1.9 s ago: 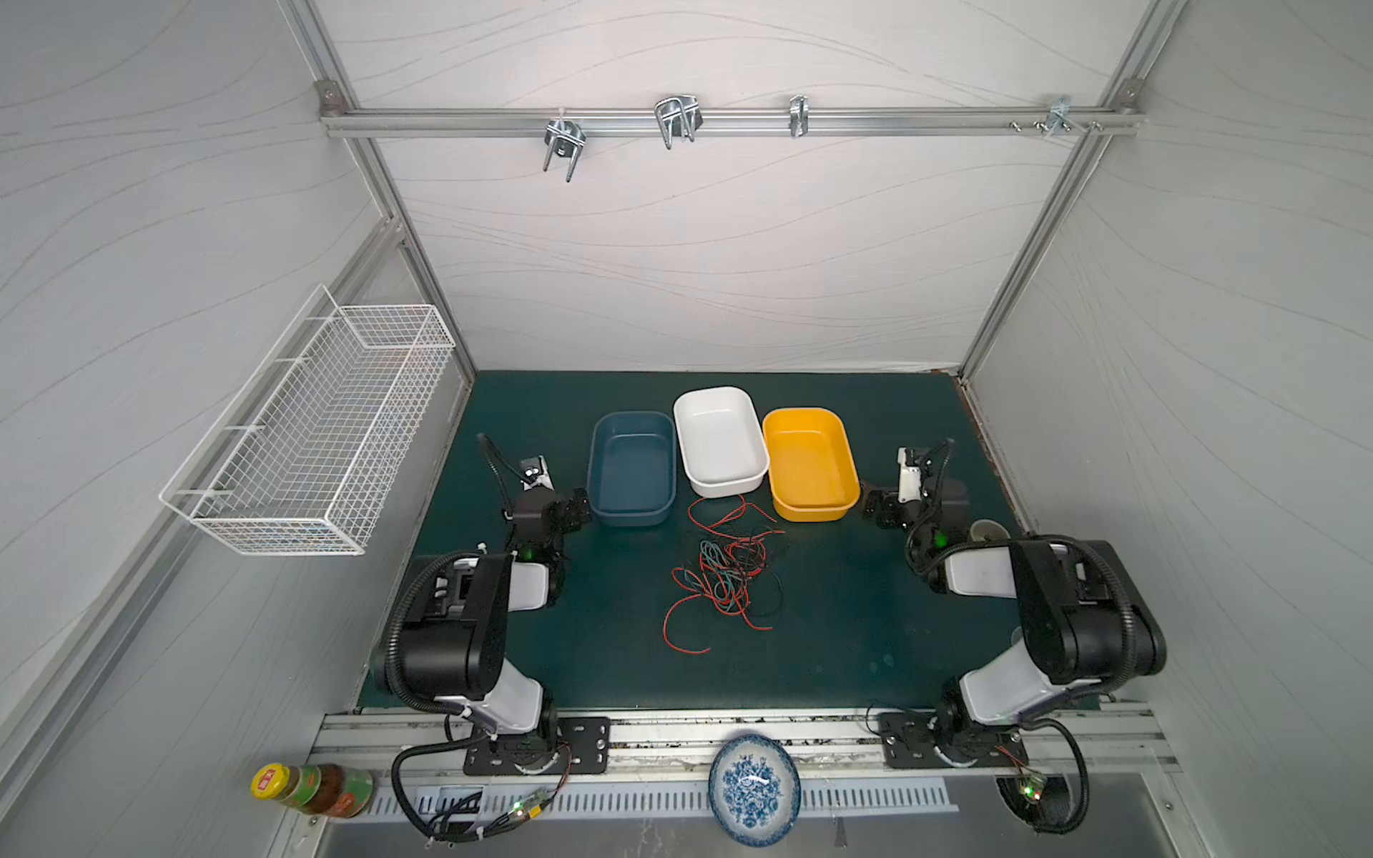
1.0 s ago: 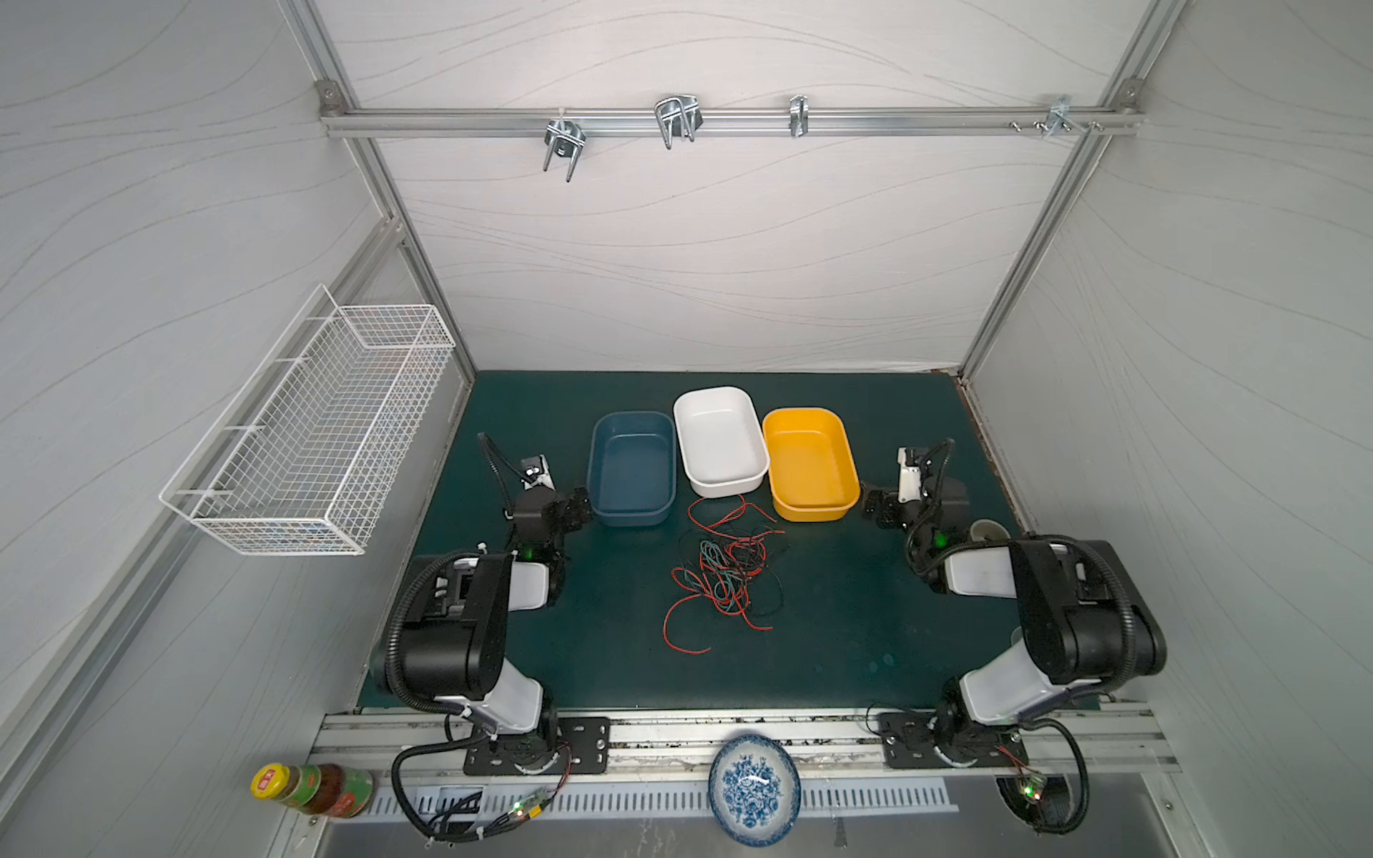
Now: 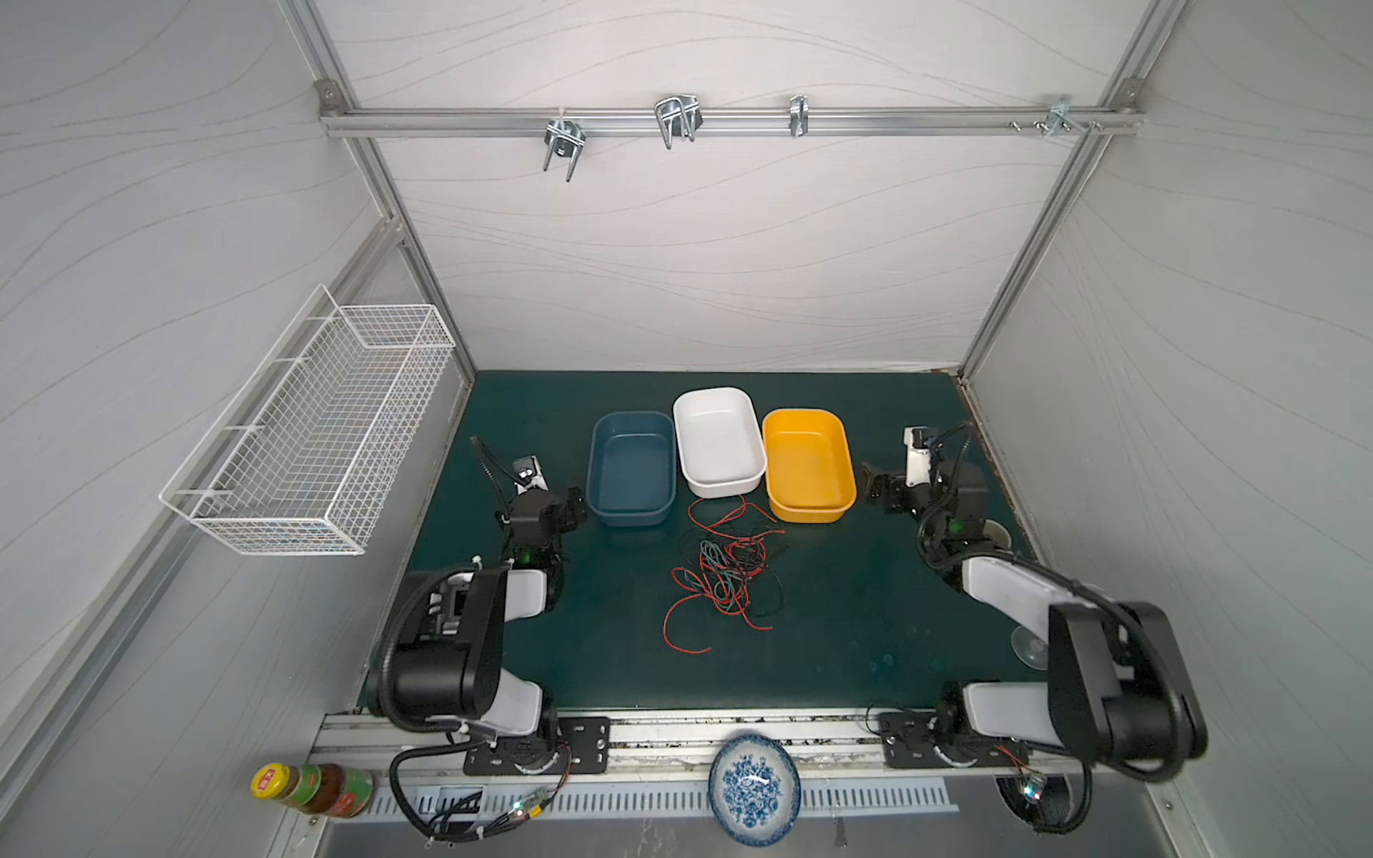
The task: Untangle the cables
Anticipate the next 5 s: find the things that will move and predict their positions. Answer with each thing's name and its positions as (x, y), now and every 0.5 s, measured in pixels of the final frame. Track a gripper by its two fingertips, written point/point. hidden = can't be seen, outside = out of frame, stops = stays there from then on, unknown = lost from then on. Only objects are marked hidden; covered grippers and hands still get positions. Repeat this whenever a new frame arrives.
left gripper: (584, 511)/(579, 491) (578, 497)/(565, 468) (585, 507)/(566, 474) (612, 511)/(597, 479) (648, 487)/(639, 453) (652, 492)/(647, 456) (650, 499)/(646, 463) (650, 500)/(646, 463) (650, 500)/(646, 463) (654, 501)/(650, 467) (665, 503)/(660, 470)
right gripper: (867, 500)/(867, 468) (864, 482)/(868, 452) (837, 500)/(830, 467) (801, 536)/(795, 506) (783, 557)/(779, 531) (778, 557)/(772, 533) (773, 548)/(770, 535) (769, 540)/(769, 533) (765, 532)/(765, 526) (771, 510)/(771, 504) (773, 493)/(773, 486)

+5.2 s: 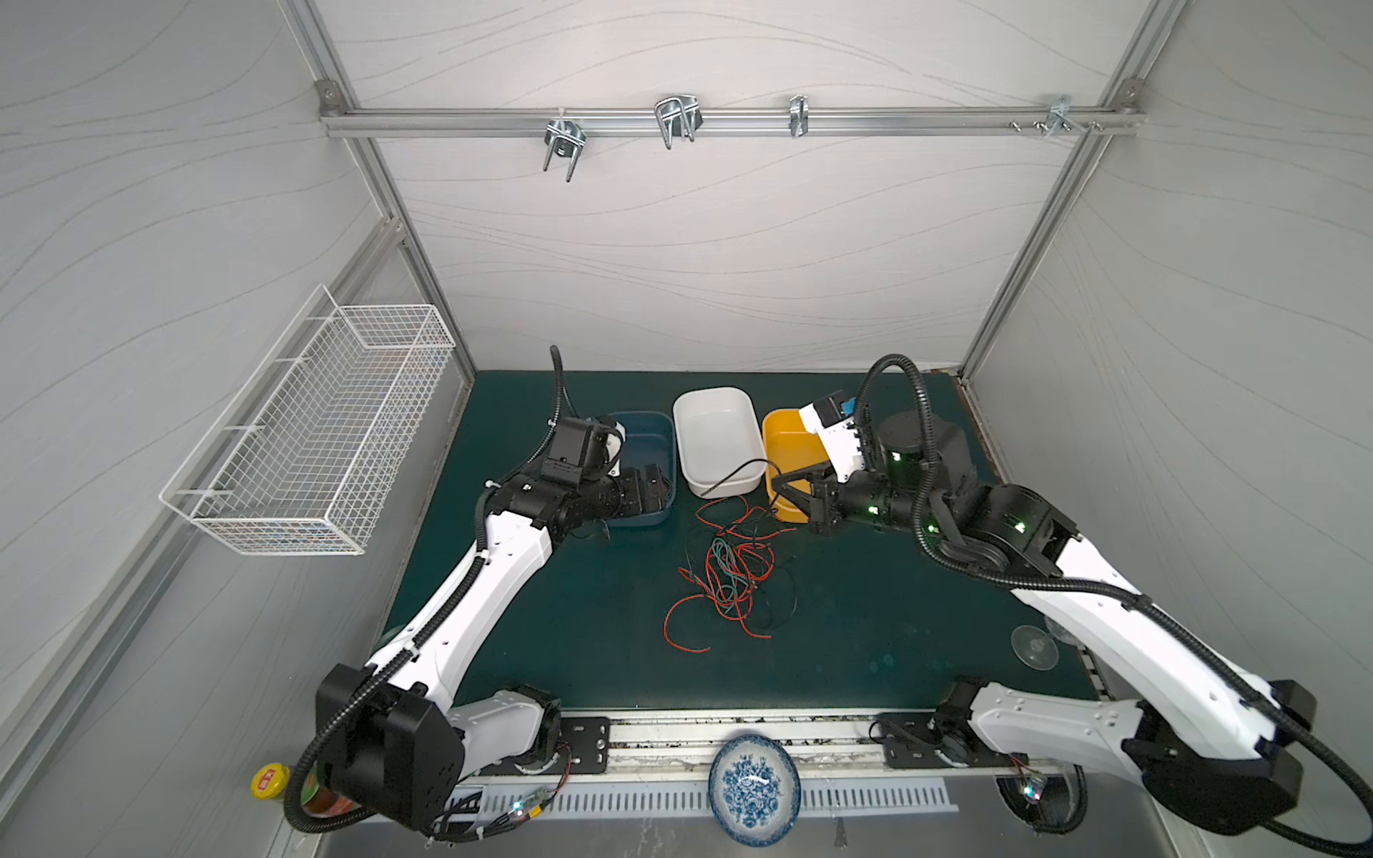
black cable: (729, 545) (728, 545) (727, 545) (726, 543) (717, 538) (702, 531) (686, 524) (688, 500) (703, 464) (717, 429) (719, 443)
black cable: (742, 519) (736, 513) (734, 511) (734, 511) (740, 512) (757, 515) (774, 518) (781, 525) (781, 534) (781, 543) (781, 545)
left gripper: (669, 504)/(665, 472) (702, 555)/(697, 522) (732, 573)/(728, 542) (731, 564)/(727, 543) (715, 549)/(713, 543) (696, 538)/(695, 532) (677, 528)/(677, 521) (681, 497)/(681, 490) (700, 452)/(700, 444) (719, 408)/(719, 399) (726, 417)/(726, 408)
right gripper: (775, 485)/(775, 478) (759, 479)/(759, 472) (752, 476)/(752, 470) (751, 477)/(751, 471) (763, 481)/(763, 475) (793, 489)/(793, 483) (823, 497)/(823, 490) (831, 512)/(831, 505) (824, 531)/(824, 525) (817, 551)/(817, 545) (819, 553)/(819, 547)

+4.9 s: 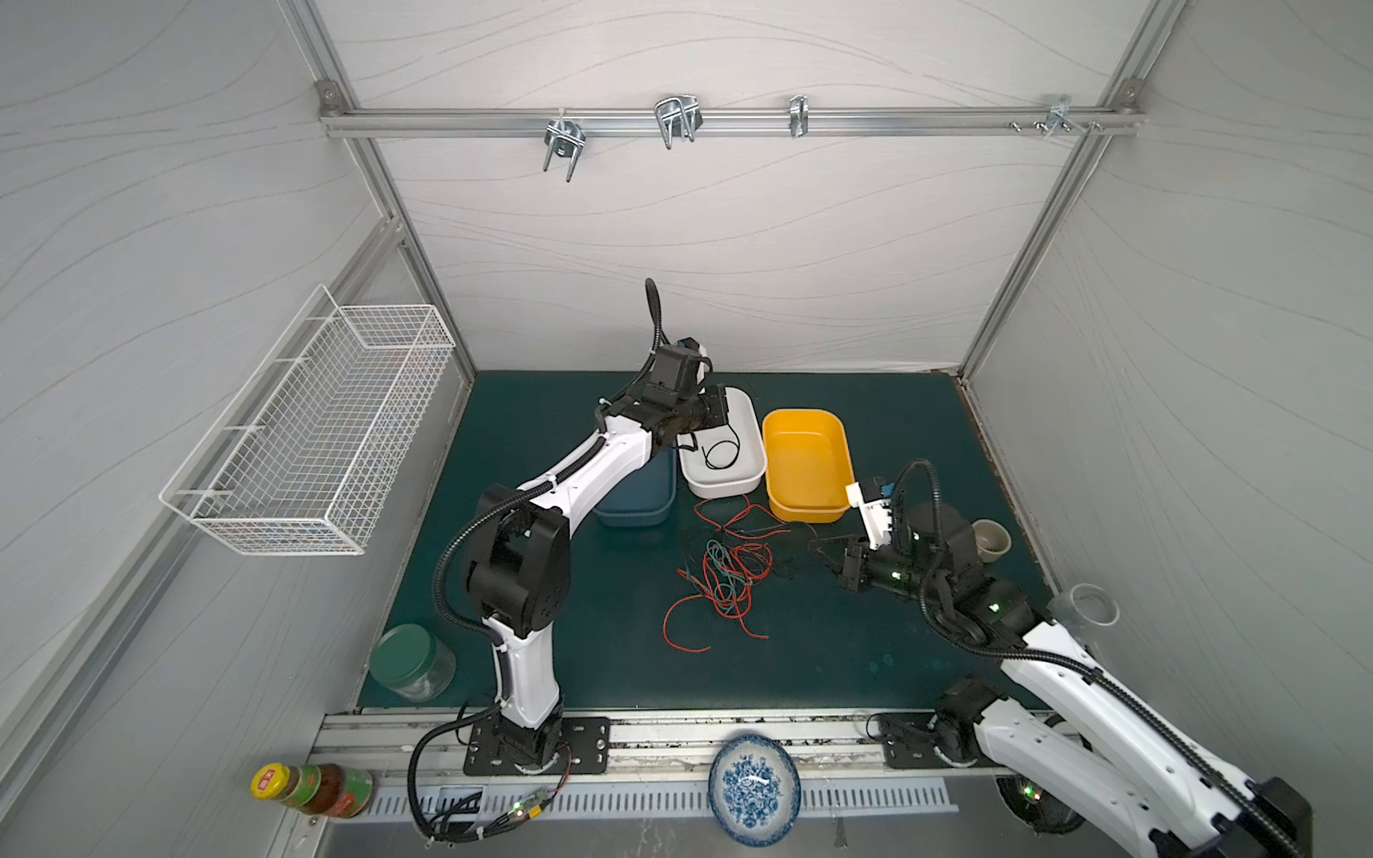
black cable: (781, 545) (781, 545) (781, 545) (781, 538) (770, 517) (764, 498) (756, 484) (761, 466) (767, 446) (772, 425) (770, 405)
left gripper: (725, 414)/(725, 405) (727, 429)/(727, 420) (725, 446)/(725, 438) (714, 444)/(713, 423) (691, 521)/(686, 495) (706, 579)/(708, 556) (710, 592)/(714, 575) (713, 589)/(716, 578) (711, 588)/(713, 578) (706, 588)/(708, 575) (697, 554)/(694, 524)
right gripper: (820, 553)/(820, 547) (815, 553)/(815, 547) (815, 553)/(815, 547) (817, 543)/(817, 536) (807, 504)/(807, 498) (798, 470)/(798, 463) (790, 453)/(790, 447) (796, 433)/(796, 426) (804, 406)/(804, 400) (813, 375)/(813, 369) (808, 357)/(808, 351)

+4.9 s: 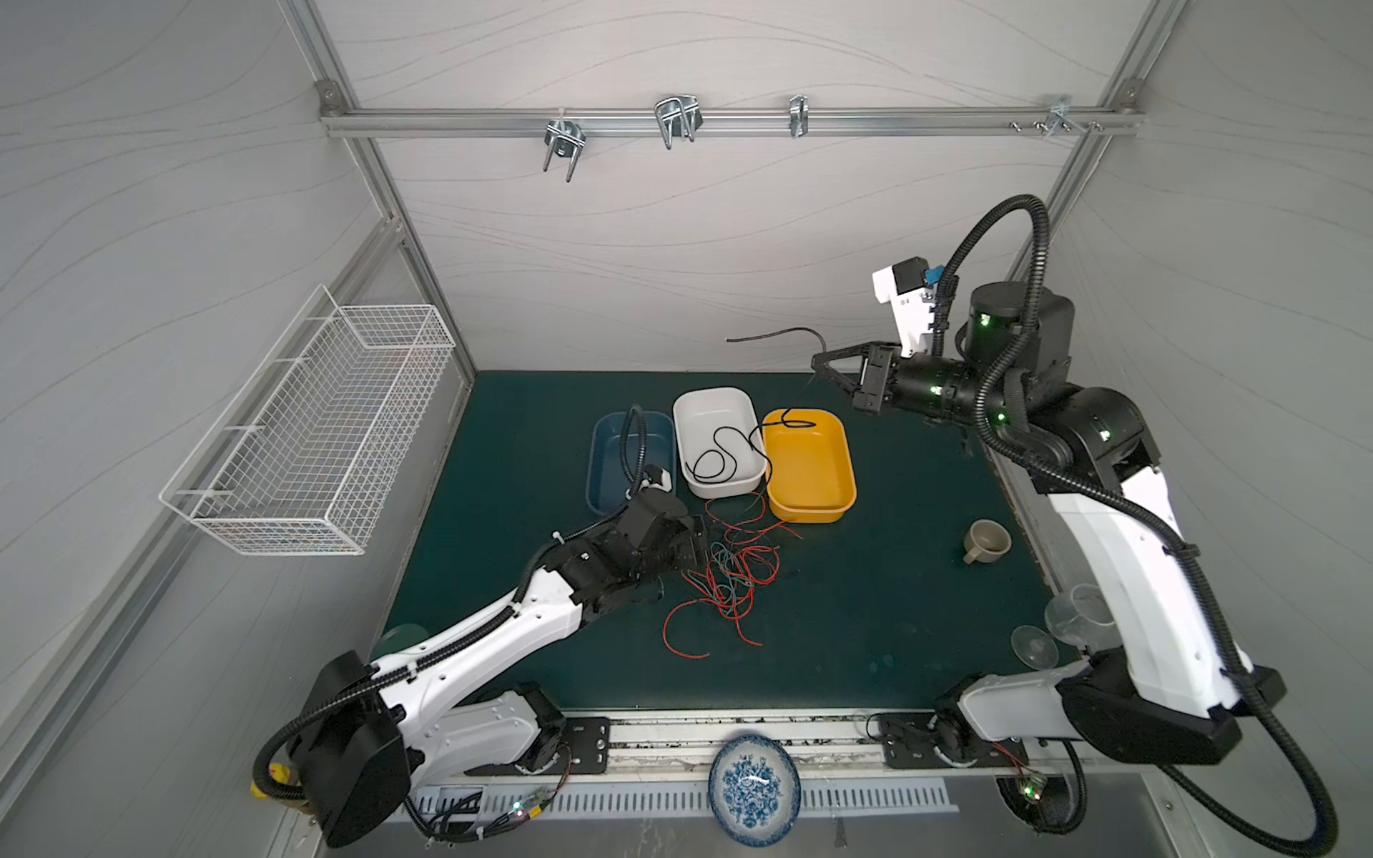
black cable: (772, 410) (762, 384) (746, 380) (731, 404) (722, 432) (719, 451) stops
left gripper: (706, 562)/(704, 534) (661, 523)/(654, 485) (640, 552)/(638, 522) (634, 544)/(631, 514) (632, 541)/(630, 511) (635, 541)/(632, 511) (637, 541)/(635, 511) (640, 542)/(637, 512) (643, 545)/(641, 515) (646, 547)/(644, 517) (662, 559)/(660, 529)
right gripper: (811, 363)/(811, 356) (798, 337)/(798, 330) (778, 332)/(778, 325) (759, 363)/(759, 357) (740, 401)/(740, 395) (729, 434)/(729, 427) (729, 450)/(727, 435) (731, 469)/(729, 451) (733, 490)/(730, 471) (736, 511)/(732, 491) (738, 539)/(734, 518)

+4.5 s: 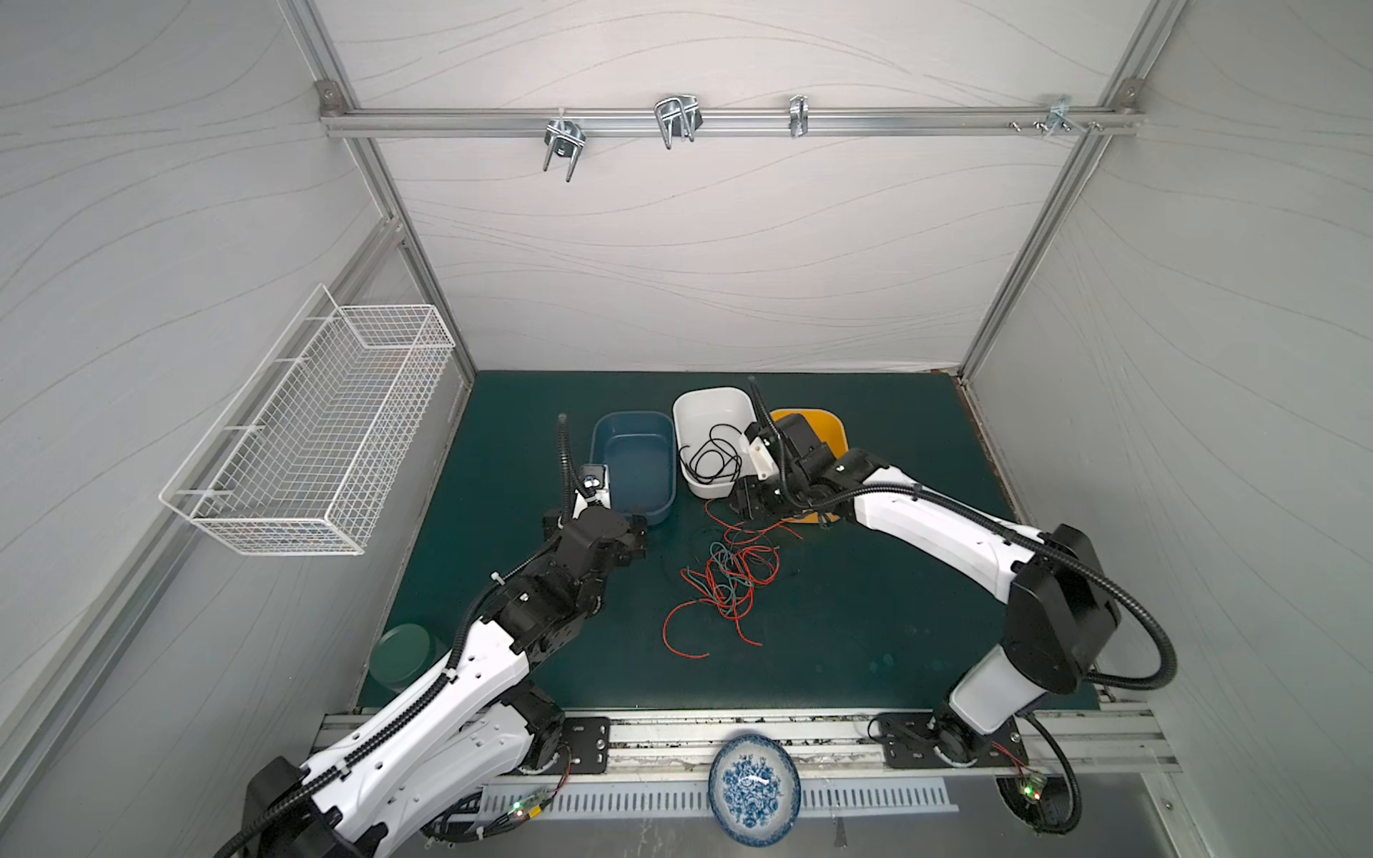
red cable: (717, 603) (717, 603) (717, 603) (717, 603) (717, 603) (717, 603) (715, 601) (713, 585) (717, 576) (721, 579) (736, 581)
left gripper: (646, 547)/(644, 517) (662, 559)/(660, 529) (679, 571)/(677, 540) (693, 579)/(693, 551) (697, 579)/(698, 559) (701, 579)/(704, 566) (700, 572)/(702, 566) (696, 560)/(696, 554) (690, 554)/(690, 548) (672, 551)/(669, 536) (686, 568)/(684, 541)
right gripper: (736, 511)/(732, 491) (738, 539)/(734, 518) (741, 567)/(736, 545) (742, 588)/(738, 564) (744, 588)/(741, 571) (747, 588)/(744, 577) (747, 588)/(744, 577) (750, 588)/(748, 579) (763, 586)/(761, 577) (807, 577)/(804, 556) (807, 573)/(804, 549)

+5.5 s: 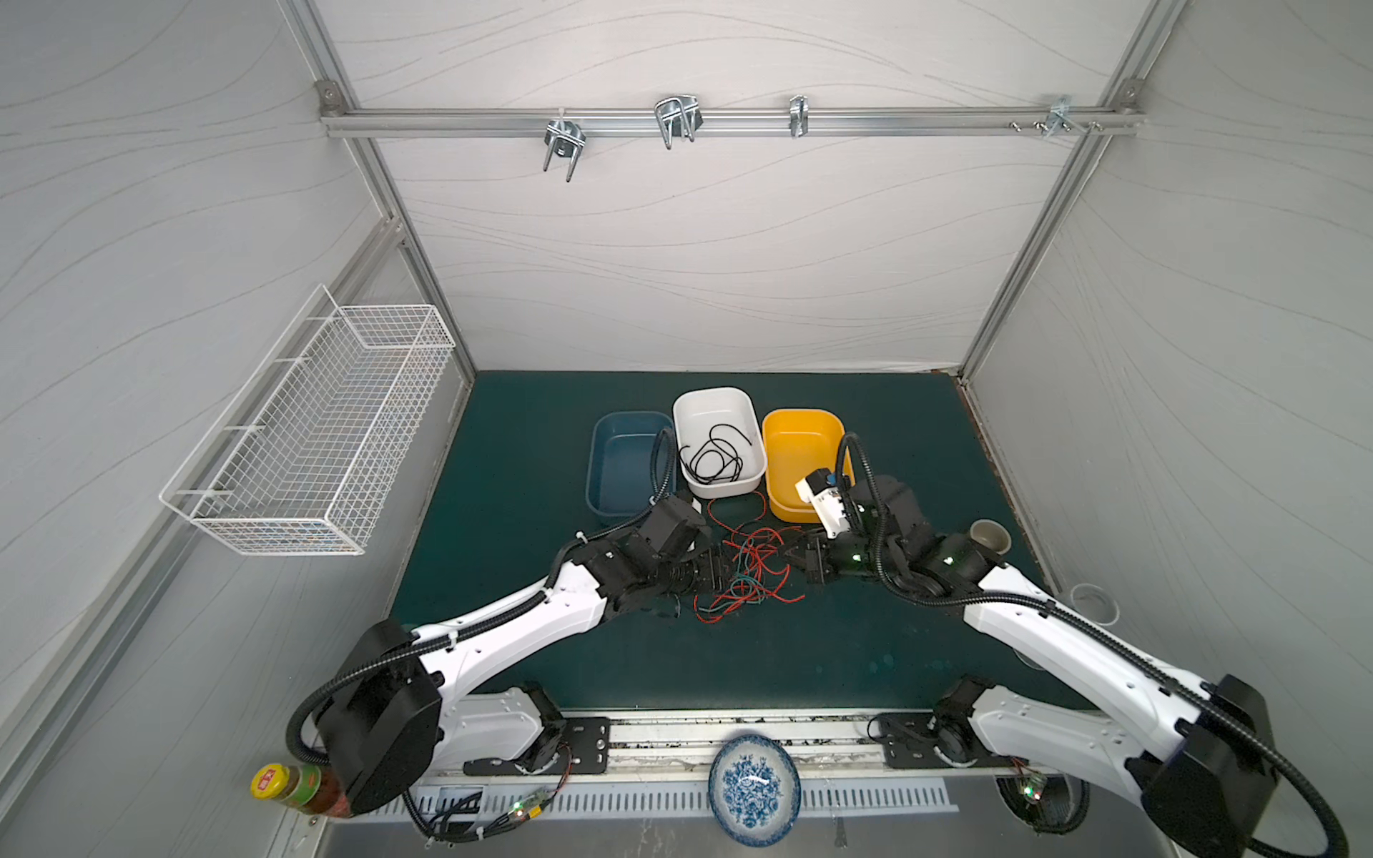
red cable: (755, 547) (755, 547) (758, 545) (765, 539) (784, 516) (802, 496) (806, 493) (804, 497) (797, 498) (789, 493) (788, 484)
red cable: (736, 586) (735, 591) (732, 597) (728, 604) (720, 606) stops
green cable: (727, 575) (725, 578) (721, 581) (715, 585) (710, 587) stops
left gripper: (725, 586)/(723, 556) (729, 587)/(728, 566) (729, 588)/(730, 575) (724, 590)/(726, 581) (711, 588)/(713, 580) (706, 583)/(707, 565) (708, 553)/(706, 526) (686, 548)/(684, 516) (651, 560)/(651, 528) (632, 562)/(632, 531) (627, 563)/(625, 533)
right gripper: (787, 566)/(785, 545) (782, 554)/(781, 542) (787, 540)/(787, 533) (806, 522)/(806, 515) (847, 494)/(847, 488) (876, 474)/(876, 467) (880, 473)/(880, 466) (876, 477)/(876, 471) (863, 477)/(863, 471) (853, 467)/(853, 460) (859, 448)/(859, 441)

